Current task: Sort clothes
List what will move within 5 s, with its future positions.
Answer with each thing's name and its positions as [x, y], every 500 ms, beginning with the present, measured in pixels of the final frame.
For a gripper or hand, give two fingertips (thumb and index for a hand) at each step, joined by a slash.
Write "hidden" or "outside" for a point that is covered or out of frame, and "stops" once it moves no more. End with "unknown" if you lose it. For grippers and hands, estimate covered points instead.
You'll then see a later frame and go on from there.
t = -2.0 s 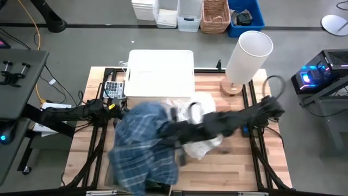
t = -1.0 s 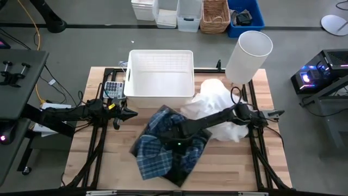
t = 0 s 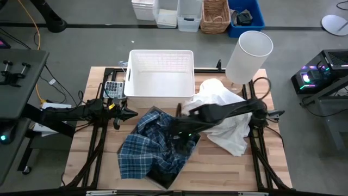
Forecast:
white shirt: [219, 116] [219, 116] [219, 116] [219, 116] [222, 120] [225, 90] [178, 48] [172, 60] [165, 72] [162, 77] [162, 77]
right gripper: [164, 131]/[165, 140] [183, 123]/[184, 132] [202, 116]/[204, 124] [220, 109]/[223, 117] [223, 115]/[224, 118] [241, 77]/[241, 79] [200, 33]/[199, 35] [186, 50]/[186, 53] [172, 68]/[173, 72] [175, 69]/[181, 77] [169, 58]/[174, 65]

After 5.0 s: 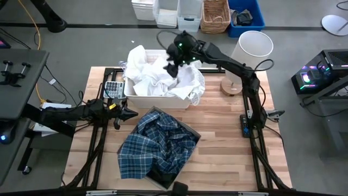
white shirt: [162, 77] [162, 77] [162, 77] [161, 76] [159, 74] [156, 75] [152, 76] [150, 77] stops
right gripper: [169, 58]/[174, 65] [191, 59]/[196, 66] [194, 83]/[197, 91] [197, 93]/[199, 98] [191, 87]/[192, 90] [178, 83]/[179, 85] [164, 79]/[165, 81] [154, 74]/[155, 76] [165, 62]/[167, 66] [176, 51]/[179, 55] [182, 46]/[185, 51]

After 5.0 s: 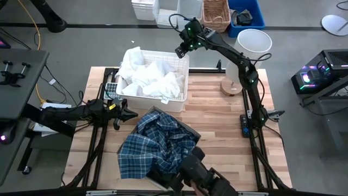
blue plaid shirt: [155, 145] [155, 145] [155, 145] [155, 145] [155, 145] [155, 145] [155, 145] [155, 145] [152, 147] [144, 153] [137, 158]
white shirt: [150, 77] [150, 77] [154, 79] [164, 84] [164, 84] [164, 84] [164, 84] [164, 84] [164, 85] [165, 88] [165, 91]
gray fabric bin: [159, 148] [159, 148] [159, 148] [159, 148] [159, 148] [159, 148] [159, 148] [159, 148] [156, 150] [149, 154] [142, 159]
white plastic basket: [154, 81] [154, 81] [159, 83] [168, 88] [168, 88] [168, 88] [168, 88] [168, 88] [168, 89] [167, 91] [167, 93]
right gripper: [182, 46]/[185, 51] [182, 52]/[184, 54] [186, 59]/[188, 60] [198, 65]/[200, 67] [210, 58]/[213, 65] [216, 82]/[217, 89] [207, 78]/[209, 84] [199, 75]/[200, 79] [197, 76]/[197, 80] [204, 86]/[205, 90] [212, 96]/[213, 100]

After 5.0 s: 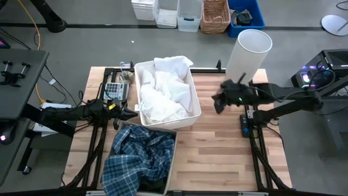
white shirt: [165, 91] [165, 91] [165, 91] [165, 91] [164, 90] [161, 90] [160, 90] [159, 93] stops
right gripper: [212, 96]/[213, 100] [203, 87]/[205, 89] [194, 70]/[195, 73] [192, 70]/[193, 73] [187, 66]/[188, 72] [182, 58]/[184, 70] [178, 57]/[179, 66] [171, 73]/[172, 76] [172, 94]/[174, 97] [184, 96]/[185, 100] [196, 97]/[197, 103]
hand on the right: outside outside outside [216, 193]/[223, 187] [208, 188]/[217, 183] [197, 183]/[208, 181] [193, 182]/[204, 182] outside outside outside outside

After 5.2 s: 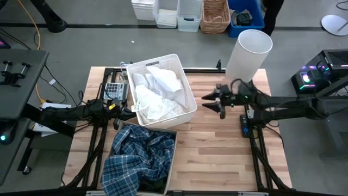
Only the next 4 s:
right gripper: [201, 98]/[202, 105] [208, 105]/[208, 108] [212, 114]/[212, 115] [214, 118]/[214, 119] [217, 113]/[217, 114] [218, 110]/[218, 112] stops
hand on the left: outside outside outside outside outside outside outside [0, 135]/[3, 131] [2, 127]/[8, 125]

